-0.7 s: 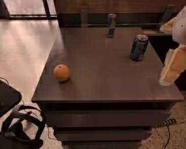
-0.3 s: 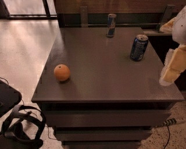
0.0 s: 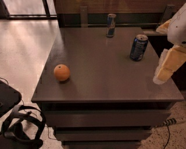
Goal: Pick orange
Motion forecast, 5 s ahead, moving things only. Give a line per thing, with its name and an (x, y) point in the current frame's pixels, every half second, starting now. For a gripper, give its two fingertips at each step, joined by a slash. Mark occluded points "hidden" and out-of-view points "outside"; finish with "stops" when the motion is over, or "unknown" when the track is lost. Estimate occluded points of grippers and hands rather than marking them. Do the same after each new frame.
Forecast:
gripper: (156, 82)/(157, 30) (133, 83)/(137, 38) (111, 85)/(117, 47) (99, 85)/(105, 48) (91, 85)/(96, 50) (85, 86)/(90, 51) (78, 85)/(83, 51) (69, 85)/(76, 50) (63, 86)/(70, 51) (59, 86)/(64, 54) (56, 81)/(59, 60)

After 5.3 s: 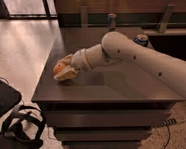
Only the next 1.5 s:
orange: (61, 71) (61, 71) (57, 67) (52, 56)
gripper: (55, 78)/(57, 63) (55, 78)/(56, 64) (51, 74)/(52, 59) (46, 64)/(46, 48)

